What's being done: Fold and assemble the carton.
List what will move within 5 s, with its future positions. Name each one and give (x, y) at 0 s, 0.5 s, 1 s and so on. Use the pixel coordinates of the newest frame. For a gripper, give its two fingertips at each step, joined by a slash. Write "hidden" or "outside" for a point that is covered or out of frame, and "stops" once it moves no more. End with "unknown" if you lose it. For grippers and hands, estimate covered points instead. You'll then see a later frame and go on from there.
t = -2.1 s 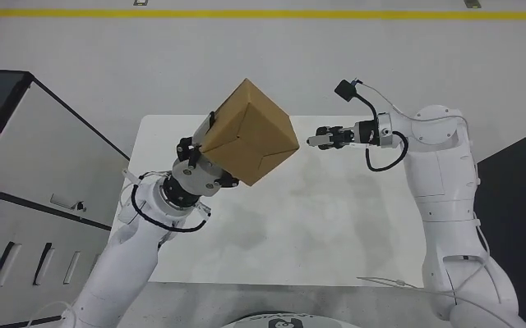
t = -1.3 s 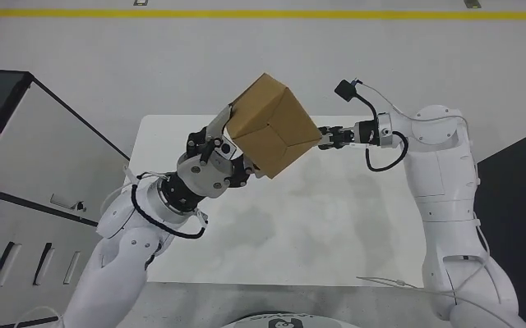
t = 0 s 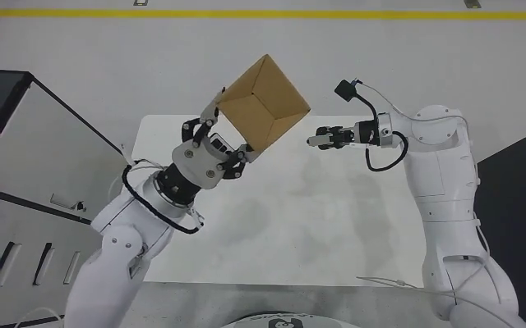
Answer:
brown cardboard carton: (263, 105) (277, 118) (283, 119) (287, 114) (287, 105) (283, 99) (275, 109) (284, 112) (297, 117) (287, 122) (277, 126)
robot's left gripper: (270, 135)/(230, 93) (277, 146)/(252, 110) (278, 141)/(262, 105) (278, 139)/(274, 103) (268, 117)/(285, 87) (262, 111)/(282, 85) (252, 119)/(276, 99) (262, 122)/(285, 98) (274, 128)/(292, 107) (271, 133)/(279, 120) (263, 131)/(261, 120)

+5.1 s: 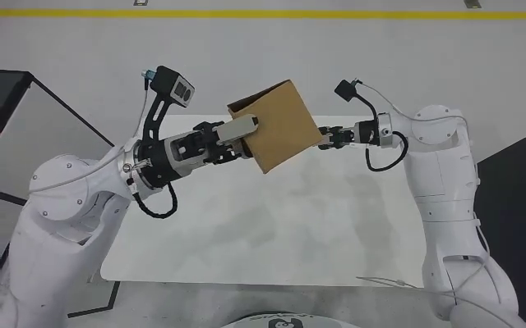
brown cardboard carton: (275, 127) (273, 150) (281, 168) (288, 181) (293, 166) (285, 136) (285, 131) (284, 125) (281, 123) (273, 125) (265, 129)
robot's left gripper: (264, 133)/(260, 123) (264, 137)/(254, 143) (274, 147)/(262, 179) (283, 159)/(271, 204) (286, 138)/(281, 201) (274, 111)/(278, 173) (269, 103)/(275, 164) (269, 96)/(274, 151) (267, 112)/(269, 149) (266, 123)/(262, 143) (255, 133)/(254, 144)

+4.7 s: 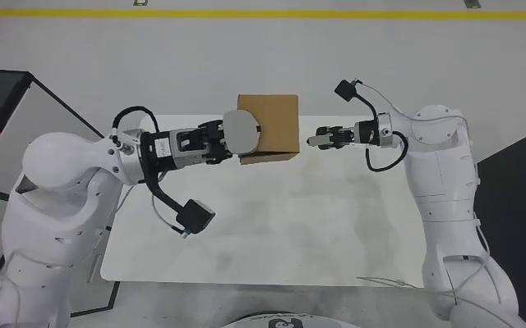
brown cardboard carton: (268, 128) (264, 130) (256, 131) (241, 133) (241, 142) (244, 156) (251, 173) (259, 189) (266, 199) (271, 205) (273, 207)
robot's left gripper: (260, 130)/(256, 144) (255, 135)/(254, 146) (246, 116)/(249, 155) (231, 111)/(237, 153) (231, 126)/(237, 163) (232, 141)/(238, 174) (241, 156)/(245, 186) (256, 179)/(257, 205) (261, 188)/(261, 214) (266, 191)/(265, 217) (268, 195)/(268, 221)

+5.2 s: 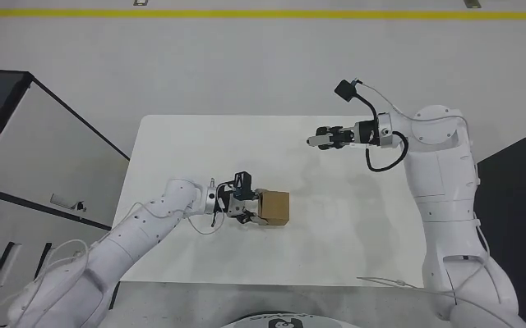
robot's left gripper: (269, 195)/(269, 221) (273, 196)/(273, 222) (274, 198)/(273, 223) (272, 193)/(270, 227) (263, 186)/(261, 230) (253, 179)/(251, 226) (232, 174)/(231, 228) (211, 168)/(212, 225) (203, 166)/(205, 224) stops

